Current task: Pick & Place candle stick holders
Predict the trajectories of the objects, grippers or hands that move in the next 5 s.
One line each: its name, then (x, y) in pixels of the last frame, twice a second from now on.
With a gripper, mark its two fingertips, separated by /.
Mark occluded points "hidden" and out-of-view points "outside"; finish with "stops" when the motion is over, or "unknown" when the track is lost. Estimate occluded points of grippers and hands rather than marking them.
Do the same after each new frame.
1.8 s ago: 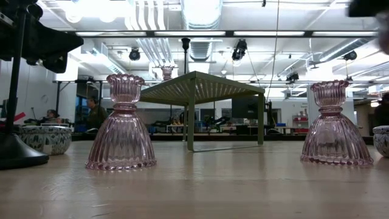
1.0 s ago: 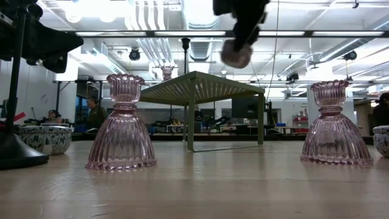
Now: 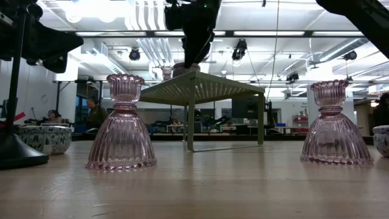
small pink glass candle holder: (187, 73) (186, 74) (186, 74) (186, 74) (186, 74) (184, 75) (179, 76) (175, 78) (171, 79) (167, 80) (163, 81)
robot's right gripper: (188, 68)/(189, 74) (190, 66)/(191, 73) (205, 47)/(206, 54) (216, 60)/(216, 60) (210, 74)/(210, 74) (197, 76)/(197, 76) (188, 73)/(188, 73) (191, 83)/(191, 83) (185, 81)/(185, 81) (177, 77)/(177, 77) (169, 80)/(169, 80)

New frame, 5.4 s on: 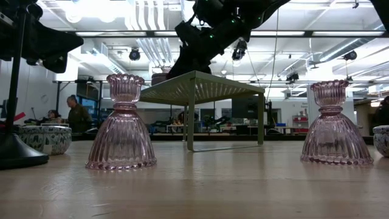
small pink glass candle holder: (162, 82) (161, 82) (160, 82) (159, 83) (158, 83) (158, 83) (158, 83) (158, 83) (157, 83) (154, 84) (151, 84)
robot's right gripper: (168, 77)/(168, 77) (169, 77)/(169, 78) (170, 78)/(170, 78) (170, 77)/(170, 77) (169, 77)/(169, 77) (167, 77)/(167, 77) (140, 20)/(140, 20) (158, 49)/(158, 49) (173, 82)/(173, 82) (166, 86)/(166, 86) (162, 84)/(162, 84)

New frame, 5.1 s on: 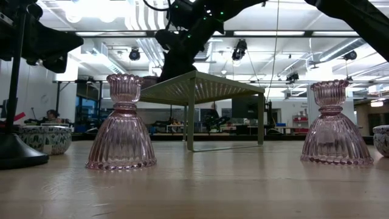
robot's right gripper: (160, 82)/(160, 82) (155, 79)/(155, 79) (152, 82)/(152, 82) (153, 83)/(153, 83) (166, 49)/(166, 49) outside outside (317, 14)/(317, 14) (326, 27)/(326, 27) (317, 45)/(317, 45) (317, 48)/(317, 48)

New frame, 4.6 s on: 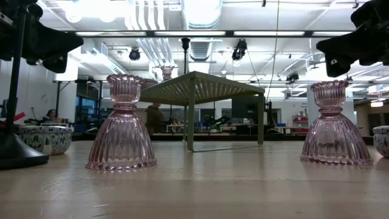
robot's left gripper: (81, 45)/(80, 45) (81, 45)/(80, 45) (81, 45)/(80, 45) (81, 45)/(80, 45) (85, 41)/(85, 40) (84, 28)/(84, 26) (48, 14)/(46, 12) (36, 40)/(34, 38) (35, 50)/(33, 48) (35, 70)/(33, 68) (27, 65)/(6, 48)

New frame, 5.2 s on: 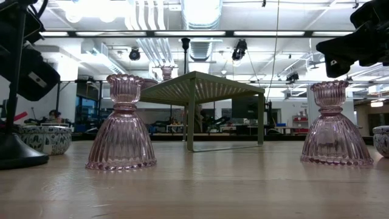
tall black candlestick holder: (15, 85) (15, 85) (15, 85) (15, 85) (15, 85) (22, 71) (94, 23) (152, 10) (186, 35) (198, 51) (198, 53)
robot's left gripper: (34, 68)/(10, 47) (34, 63)/(5, 41) (30, 46)/outside (42, 46)/(16, 26) (39, 31)/(23, 19) (54, 14)/(52, 12) outside outside (189, 9)/(189, 9) (200, 33)/(201, 32) (198, 47)/(199, 47)

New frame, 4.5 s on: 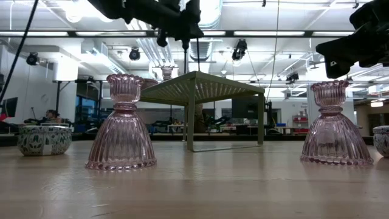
robot's left gripper: (200, 33)/(201, 32) (198, 47)/(199, 47) (200, 49)/(201, 48) (200, 48)/(202, 47) (204, 47)/(206, 46) (199, 60)/(204, 58) (188, 55)/(193, 52) (187, 71)/(191, 70) (173, 52)/(173, 48) outside outside

